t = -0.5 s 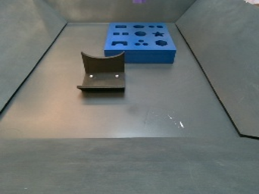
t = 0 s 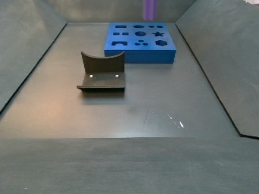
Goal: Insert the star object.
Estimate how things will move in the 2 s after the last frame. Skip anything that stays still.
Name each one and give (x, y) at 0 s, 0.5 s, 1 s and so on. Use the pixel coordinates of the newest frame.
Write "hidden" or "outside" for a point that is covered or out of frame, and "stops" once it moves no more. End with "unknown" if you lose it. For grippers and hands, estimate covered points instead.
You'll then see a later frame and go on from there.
purple star peg: (150, 9) (154, 12) (158, 16) (161, 17) (159, 17)

